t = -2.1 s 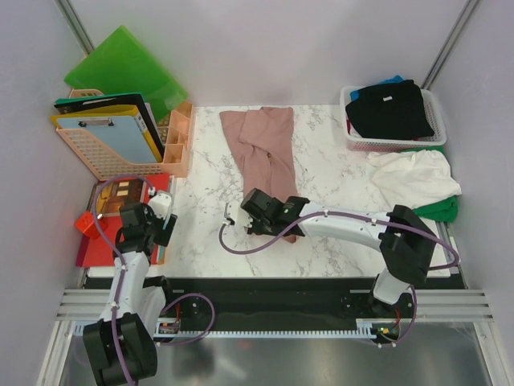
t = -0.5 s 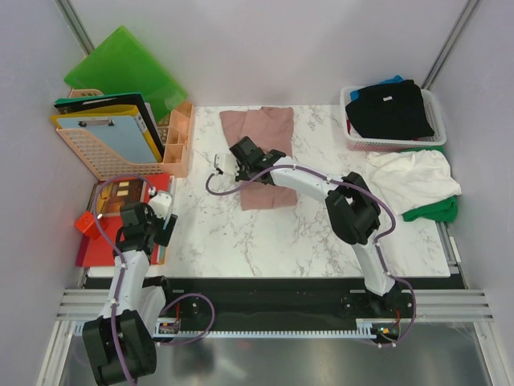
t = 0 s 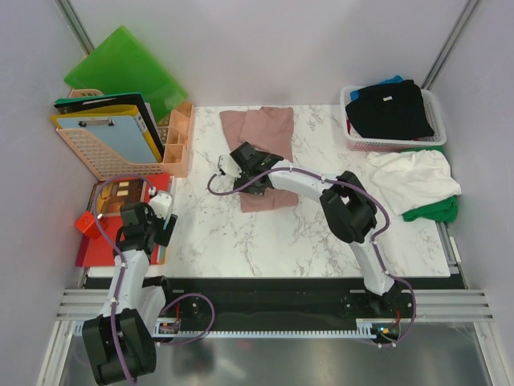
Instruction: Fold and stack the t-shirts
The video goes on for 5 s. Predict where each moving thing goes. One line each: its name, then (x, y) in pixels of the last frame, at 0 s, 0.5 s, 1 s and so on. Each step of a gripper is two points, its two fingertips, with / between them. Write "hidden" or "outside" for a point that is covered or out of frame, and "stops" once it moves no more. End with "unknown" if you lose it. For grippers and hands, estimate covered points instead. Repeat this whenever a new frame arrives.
dusty pink t-shirt: (263, 156) (263, 156) (263, 156) (263, 156) (263, 156) (263, 157) (263, 157) (263, 157) (263, 157) (263, 161) (261, 175)
robot's right gripper: (259, 185)/(264, 161) (270, 177)/(286, 156) (281, 189)/(294, 183) (279, 185)/(291, 181) (289, 186)/(289, 186) (287, 189)/(299, 183) (294, 192)/(310, 181) (273, 192)/(290, 180) (266, 180)/(284, 169) (269, 196)/(286, 183) (269, 220)/(285, 205)

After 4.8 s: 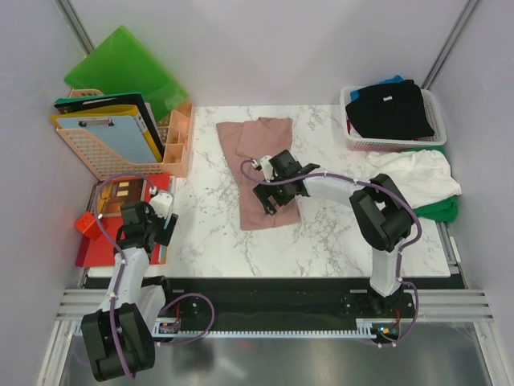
dusty pink t-shirt: (261, 170) (262, 184) (262, 187) (262, 187) (262, 187) (262, 187) (262, 187) (262, 187) (262, 187) (262, 186) (260, 182)
robot's right gripper: (267, 211)/(283, 197) (272, 229)/(288, 212) (273, 221)/(277, 195) (288, 248)/(289, 219) (285, 246)/(288, 219) (276, 269)/(276, 241) (271, 271)/(270, 244) (275, 252)/(275, 226) (271, 240)/(271, 240) (276, 242)/(276, 242) (261, 217)/(261, 217)

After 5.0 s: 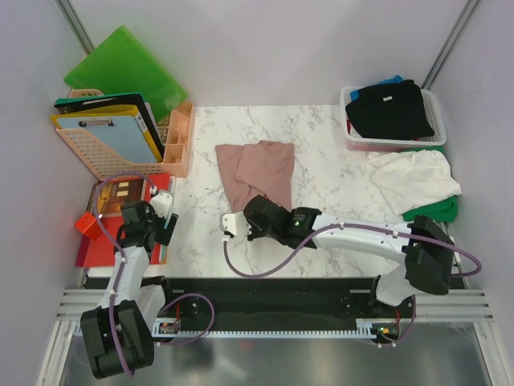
dusty pink t-shirt: (259, 182) (258, 177) (257, 172) (255, 169) (255, 167) (255, 167) (255, 167) (255, 167) (255, 172) (258, 172) (260, 172)
robot's right gripper: (261, 214)/(261, 214) (256, 185)/(256, 185) (250, 146)/(250, 146) (249, 147)/(248, 134) (256, 141)/(262, 118) (239, 160)/(252, 142) (238, 175)/(244, 168) (236, 176)/(249, 163) (245, 203)/(257, 191) (230, 212)/(242, 195) (214, 178)/(228, 161)

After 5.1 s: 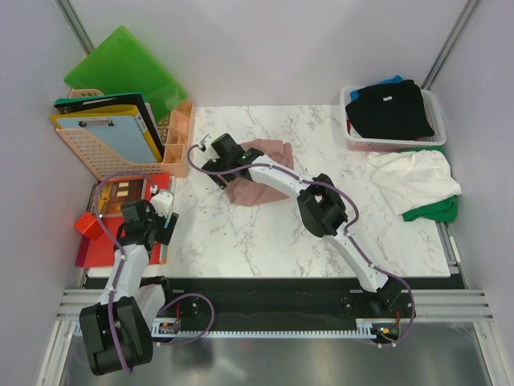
dusty pink t-shirt: (260, 171) (264, 167) (263, 166) (263, 166) (263, 166) (263, 166) (263, 166) (263, 166) (266, 189) (265, 199) (265, 200)
robot's left gripper: (144, 223)/(167, 231) (144, 223)/(167, 231) (144, 223)/(167, 231) (144, 223)/(167, 231) (144, 223)/(167, 231) (144, 223)/(167, 231) (144, 223)/(167, 231) (144, 223)/(167, 231) (144, 223)/(167, 231) (145, 211)/(169, 221) (205, 171)/(220, 191)
robot's right gripper: (220, 181)/(234, 165) (230, 166)/(245, 153) (232, 158)/(250, 142) (273, 148)/(293, 137) (271, 149)/(290, 137) (271, 142)/(292, 130) (255, 154)/(275, 142) (251, 164)/(270, 153) (257, 189)/(275, 178) (257, 196)/(274, 180) (280, 194)/(296, 172)

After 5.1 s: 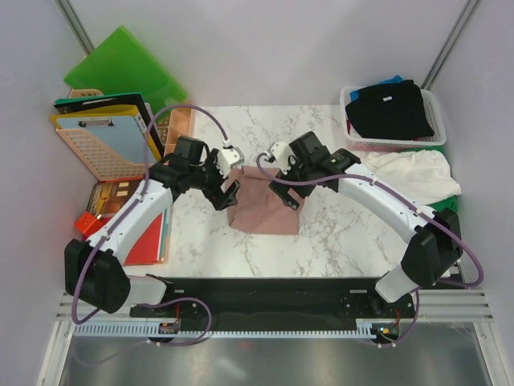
robot's left gripper: (222, 179)/(235, 200) (233, 174)/(248, 191) (246, 181)/(259, 194) (250, 194)/(263, 206) (240, 184)/(256, 195) (230, 181)/(249, 192) (215, 156)/(236, 170) (200, 164)/(221, 179) (181, 169)/(203, 184) (182, 178)/(204, 192) (182, 184)/(204, 199)
robot's right gripper: (285, 203)/(300, 182) (273, 201)/(288, 182) (269, 206)/(284, 189) (276, 217)/(292, 200) (289, 221)/(305, 204) (293, 218)/(310, 199) (303, 192)/(323, 173) (276, 175)/(293, 159) (255, 178)/(268, 163) (256, 180)/(261, 174) (256, 182)/(256, 182)

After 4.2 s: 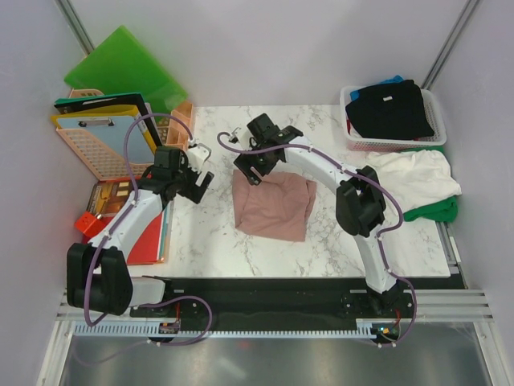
dusty pink t-shirt: (272, 204) (271, 204) (270, 204) (269, 203) (269, 203) (270, 200) (263, 196) stops
robot's left gripper: (181, 176)/(203, 190) (182, 181)/(204, 195) (184, 186)/(205, 200) (184, 194)/(205, 209) (185, 197)/(205, 211) (184, 199)/(205, 213) (184, 199)/(205, 213) (182, 199)/(203, 214) (180, 198)/(201, 212) (188, 199)/(208, 214) (194, 203)/(212, 217)
robot's right gripper: (251, 183)/(263, 168) (259, 184)/(259, 184) (252, 177)/(252, 177) (254, 177)/(266, 162) (262, 184)/(280, 166) (265, 198)/(280, 182) (256, 193)/(270, 178) (266, 177)/(280, 155) (299, 237)/(307, 211) (313, 204)/(331, 184) (366, 180)/(393, 171)

